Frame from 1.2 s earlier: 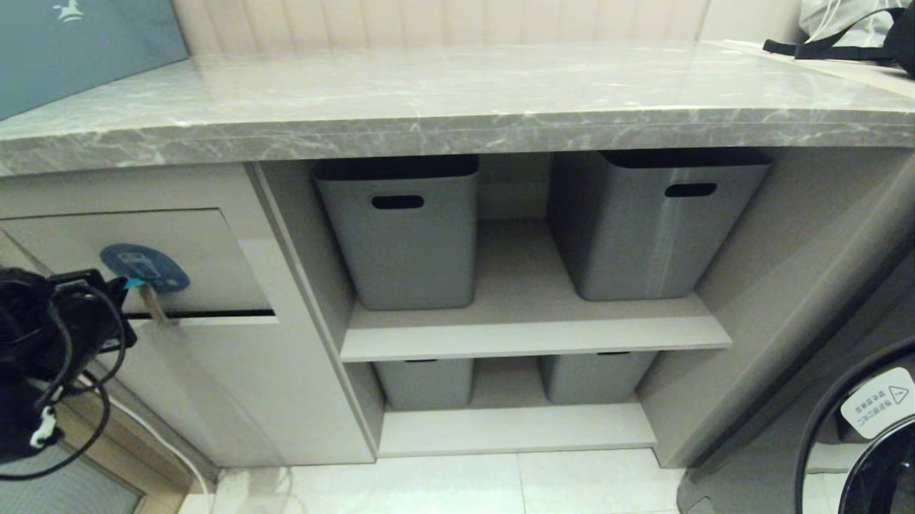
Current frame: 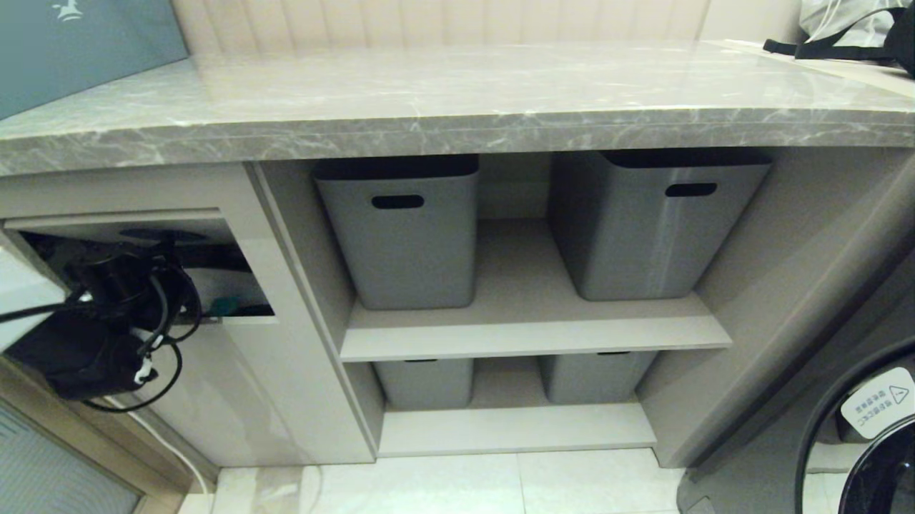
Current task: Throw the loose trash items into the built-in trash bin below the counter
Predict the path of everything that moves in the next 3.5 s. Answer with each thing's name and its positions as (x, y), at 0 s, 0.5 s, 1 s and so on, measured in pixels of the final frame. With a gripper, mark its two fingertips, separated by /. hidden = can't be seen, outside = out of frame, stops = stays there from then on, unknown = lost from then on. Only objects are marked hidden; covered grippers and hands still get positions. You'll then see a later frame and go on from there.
trash bin flap with blue sticker: (154, 234) (154, 234) (151, 251) (147, 262) stops
robot's left gripper: (191, 277)/(177, 241) (197, 285)/(178, 239) (157, 299)/(121, 242) (98, 373)/(53, 299) (14, 437)/outside outside outside outside

